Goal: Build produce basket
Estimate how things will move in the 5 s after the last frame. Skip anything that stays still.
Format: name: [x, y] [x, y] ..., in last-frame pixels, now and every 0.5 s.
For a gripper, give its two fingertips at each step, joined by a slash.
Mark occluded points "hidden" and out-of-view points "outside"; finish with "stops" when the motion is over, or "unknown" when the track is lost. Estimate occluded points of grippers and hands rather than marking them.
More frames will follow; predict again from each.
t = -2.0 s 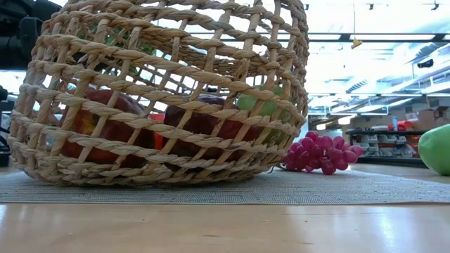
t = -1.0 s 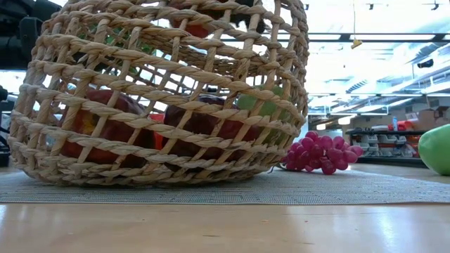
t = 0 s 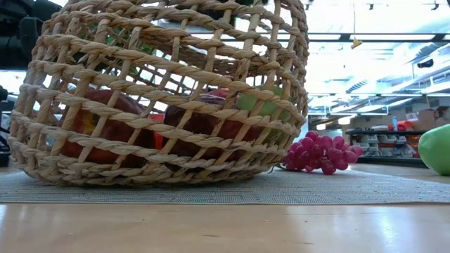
green pear: [442, 150] [442, 150] [442, 150] [442, 150] [442, 150] [441, 150] [438, 150] [434, 151] [422, 151] [381, 149] [381, 149]
black robot gripper: [197, 12]/[219, 20] outside [329, 48]/[339, 42] [363, 73]/[378, 67] [397, 98]/[417, 92] [426, 121]/[448, 115] [434, 135]/[442, 127] [443, 149]/[437, 139] [445, 163]/[424, 150] [425, 174]/[385, 158] [401, 169]/[383, 158]

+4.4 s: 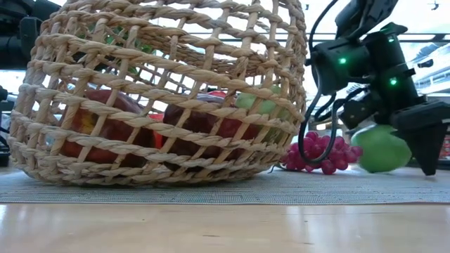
green pear: [381, 149] [381, 149] [380, 149] [381, 149] [388, 148] hidden hidden hidden hidden [215, 3] [207, 17]
black robot gripper: [430, 175]/[385, 158] [406, 170]/[383, 158] [381, 165]/[381, 157] [363, 162]/[380, 157] [368, 166]/[386, 159] outside outside outside outside [228, 4]/[207, 2] [226, 18]/[197, 14]

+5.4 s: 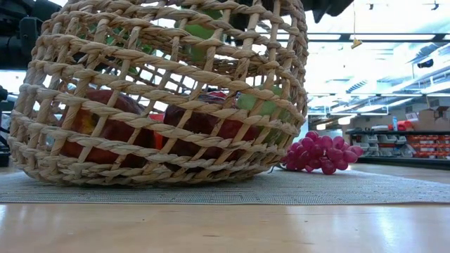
green pear: [200, 30] [193, 54] [183, 73] [170, 82] [159, 90] stops
black robot gripper: [224, 32]/[187, 26] [225, 39]/[191, 29] [257, 47]/[238, 30] [333, 59]/[350, 26] [416, 76]/[449, 42] [441, 23]/[449, 17] outside outside outside outside outside

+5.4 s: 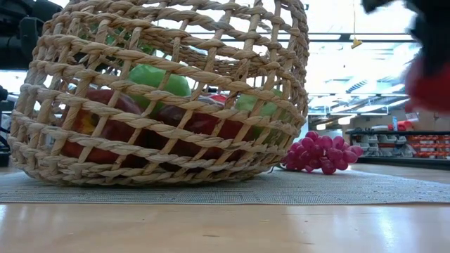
dark red apple: [433, 84] hidden hidden hidden hidden [213, 2] [206, 11] [198, 23] [193, 41] [189, 57] [183, 79]
black robot gripper: [427, 78]/[446, 81] outside outside outside outside outside outside outside [217, 29]/[171, 30] [230, 45]/[167, 34] [228, 30]/[180, 18]

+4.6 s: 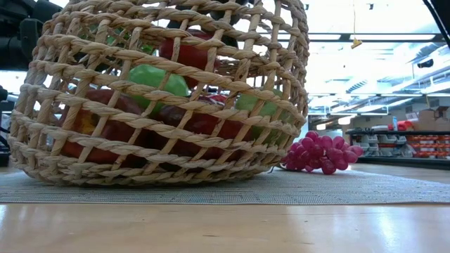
dark red apple: [188, 59] [182, 84] stops
black robot gripper: [233, 48]/[167, 34] [226, 26]/[183, 14] outside [381, 17]/[395, 10] [431, 38]/[448, 31] [441, 51]/[449, 45] outside outside outside outside outside

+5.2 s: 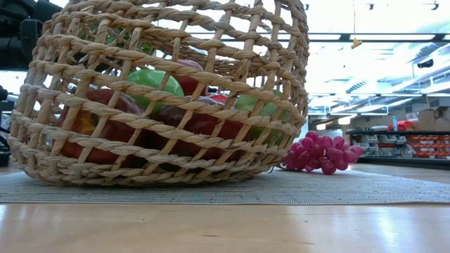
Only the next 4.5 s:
green pear: [154, 93] [154, 93] [154, 93] [154, 93] [154, 93] [145, 95] [65, 125] [56, 127] stops
dark red apple: [182, 84] [182, 84] [182, 84] [182, 84] [182, 84] [174, 85] [151, 112] [154, 129] stops
red pepper: hidden hidden [251, 10] [229, 18] [201, 27] [192, 36] [185, 39] [187, 42] [161, 78] [152, 91]
black robot gripper: outside outside [266, 3]/[239, 1] [239, 17]/[219, 12] [205, 34]/[193, 25] [193, 34]/[184, 25] [204, 30]/[177, 28] [208, 34]/[175, 30] [197, 36]/[174, 35] outside

